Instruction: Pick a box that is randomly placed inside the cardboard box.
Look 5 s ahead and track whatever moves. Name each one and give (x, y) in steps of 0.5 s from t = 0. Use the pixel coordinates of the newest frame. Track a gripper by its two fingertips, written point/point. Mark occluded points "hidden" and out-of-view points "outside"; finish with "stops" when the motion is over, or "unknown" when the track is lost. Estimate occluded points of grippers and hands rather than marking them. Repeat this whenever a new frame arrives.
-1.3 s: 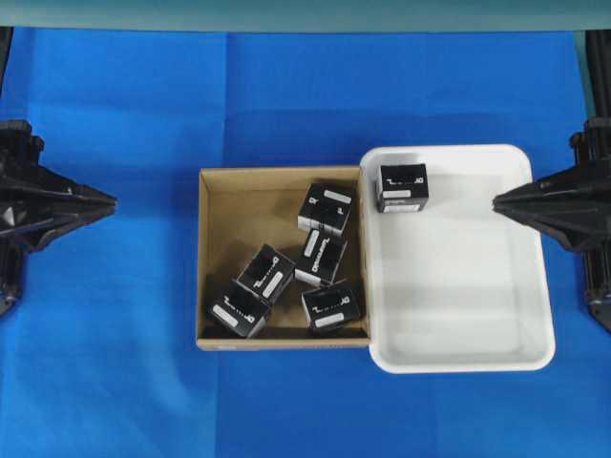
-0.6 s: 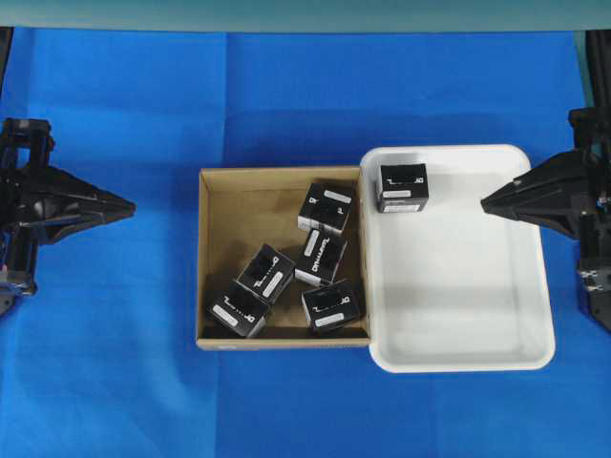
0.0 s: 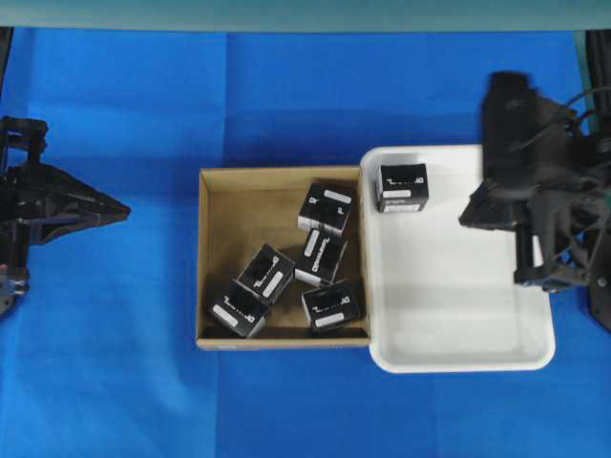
small black box: (330, 307) (330, 307) (330, 307) (330, 307) (330, 307) (330, 307) (331, 307) (334, 308) (334, 308) (335, 307) (350, 288)
robot's left gripper: (134, 213)/(134, 213) (133, 216)/(133, 216) (133, 217)/(133, 218) (134, 218)/(134, 218) (133, 222)/(133, 222) stops
robot's right gripper: (466, 225)/(466, 225) (417, 215)/(417, 215) (366, 279)/(366, 279) (348, 298)/(347, 296) (349, 331)/(330, 283) (341, 331)/(326, 268) (347, 336)/(333, 274) (348, 341)/(334, 280) (345, 340)/(331, 279) (343, 337)/(333, 281) (344, 325)/(336, 284)

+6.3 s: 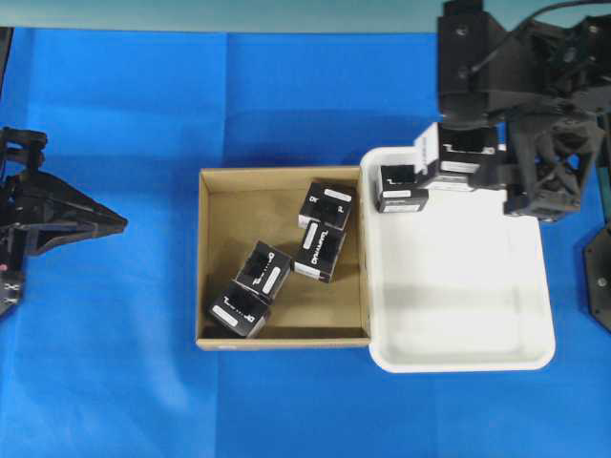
small black box: (457, 158) (491, 165) (476, 179) (464, 185) stops
robot's right gripper: (476, 186)/(475, 133) (517, 179)/(518, 133) (494, 210)/(490, 169) (473, 211)/(471, 173) (471, 210)/(469, 171) (468, 214)/(467, 156) (463, 212)/(464, 154) (454, 198)/(464, 137) (440, 167)/(462, 103) (443, 197)/(455, 121) (447, 227)/(451, 147)

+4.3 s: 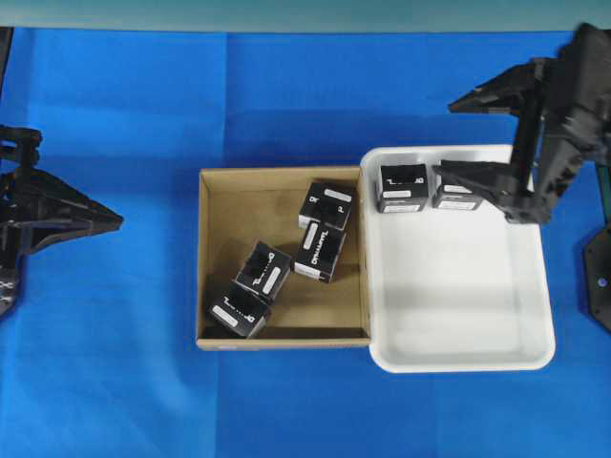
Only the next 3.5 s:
robot's left gripper: (126, 222)/(126, 222) (125, 222)/(125, 222) (119, 211)/(119, 211) (120, 209)/(120, 209) (121, 208)/(121, 208) (105, 204)/(105, 204) (102, 207)/(102, 207) (98, 214)/(98, 214)
robot's right gripper: (437, 177)/(455, 105) (445, 229)/(449, 150) (460, 229)/(462, 148) (462, 235)/(463, 152) (477, 250)/(473, 168) (483, 285)/(474, 205) (484, 282)/(474, 200) (488, 279)/(477, 196)

